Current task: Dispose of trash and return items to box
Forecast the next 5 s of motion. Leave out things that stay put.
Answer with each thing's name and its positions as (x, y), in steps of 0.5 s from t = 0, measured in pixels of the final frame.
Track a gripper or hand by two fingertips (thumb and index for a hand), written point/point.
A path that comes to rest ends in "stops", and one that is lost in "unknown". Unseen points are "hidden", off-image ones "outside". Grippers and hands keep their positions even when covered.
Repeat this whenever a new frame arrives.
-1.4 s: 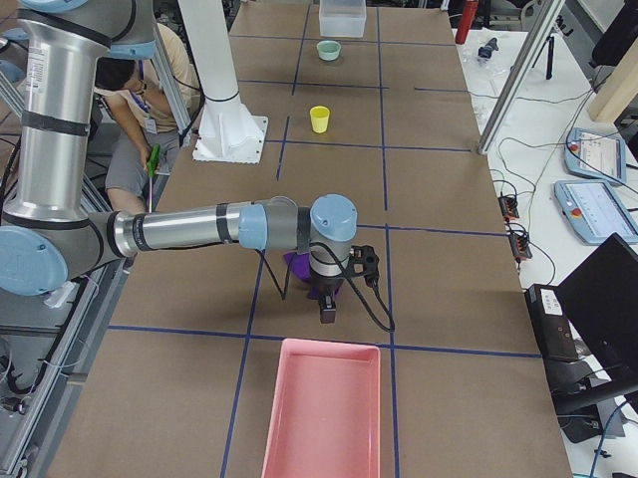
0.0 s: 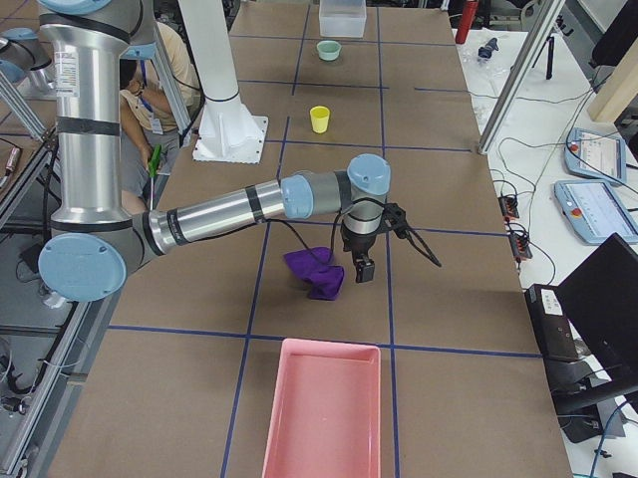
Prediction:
yellow cup: (319, 119) (319, 119) (319, 119) (319, 119) (319, 119) (319, 119) (323, 114) (338, 91) (353, 69) hidden hidden
robot's left gripper: outside outside (385, 11)/(377, 17) (365, 42)/(361, 48) (334, 74)/(336, 83) (323, 98)/(326, 105) (316, 106)/(318, 113) (318, 109)/(318, 110) (345, 75)/(345, 75) (369, 26)/(369, 27) outside
robot's right gripper: (347, 253)/(359, 281) (373, 229)/(386, 255) (378, 224)/(388, 252) (376, 227)/(386, 255) stops

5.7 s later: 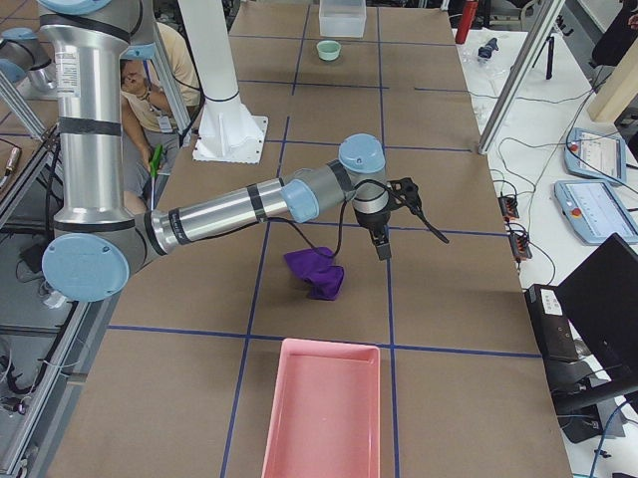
robot's left gripper: outside outside (334, 12)/(334, 12) (332, 15)/(332, 15) (337, 13)/(333, 15) outside/(345, 6) outside outside stops
robot's right gripper: (374, 230)/(384, 258) (374, 230)/(384, 258) (374, 231)/(384, 259) (374, 232)/(384, 260) (375, 228)/(386, 256) (374, 218)/(382, 246) (362, 212)/(367, 239) (332, 234)/(340, 258) (319, 261)/(328, 284) (318, 268)/(324, 283) (324, 267)/(324, 269)

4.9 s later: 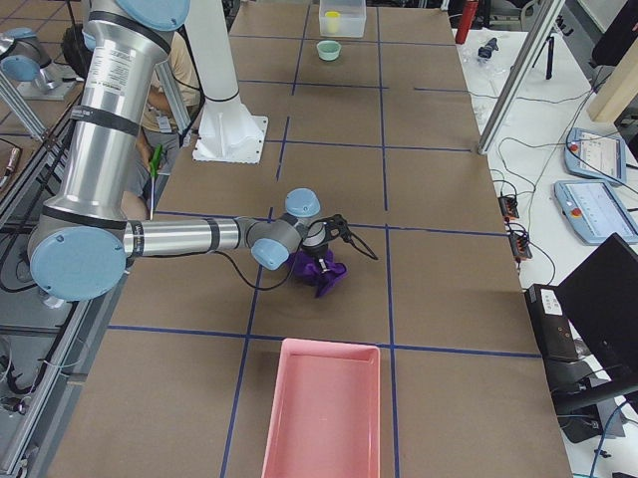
purple cloth: (317, 270) (322, 312) (327, 354) (331, 387) (329, 395) (328, 402) stops
robot's left gripper: outside outside outside outside outside outside outside/(354, 9) (342, 26)/(336, 32) (334, 43)/(330, 47) (332, 51)/(332, 51) (328, 48)/(328, 48)
robot's right gripper: (323, 269)/(323, 270) (335, 274)/(336, 275) (351, 314)/(353, 316) (338, 359)/(347, 373) (355, 297)/(368, 330) (359, 277)/(372, 309) (358, 270)/(372, 301) (358, 258)/(371, 288) stops

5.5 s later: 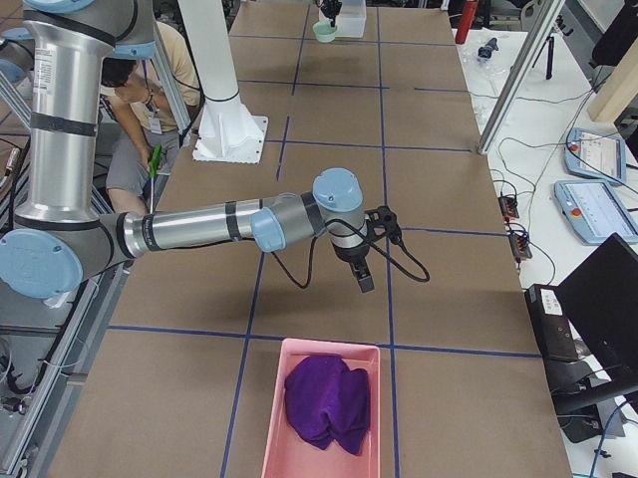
mint green bowl: (325, 32) hidden hidden hidden (335, 3) (334, 8) stops
human hand on the right: (122, 85)/(111, 90) (122, 84)/(111, 89) (122, 84)/(111, 89) (122, 84)/(111, 89) (122, 84)/(111, 89) (123, 85)/(113, 90) (127, 94)/(119, 101) (141, 125)/(136, 135) (154, 156)/(153, 169) (157, 164)/(157, 177) (157, 165)/(157, 178)
robot's left gripper: (333, 30)/(332, 30) outside outside outside outside outside outside outside outside stops
robot's right gripper: (353, 258)/(366, 288) (352, 259)/(365, 289) (351, 260)/(364, 290) (351, 261)/(364, 290) (350, 261)/(363, 291) (351, 261)/(363, 291) (352, 260)/(365, 289) (344, 268)/(353, 299) (340, 268)/(346, 300) stops

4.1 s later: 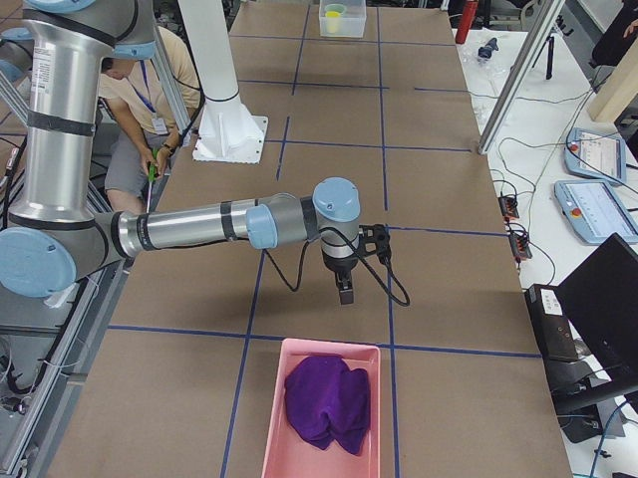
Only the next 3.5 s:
robot's right gripper: (341, 267)/(346, 299) (342, 265)/(346, 297) (342, 266)/(346, 297) (341, 267)/(345, 299) (334, 273)/(337, 305) stops

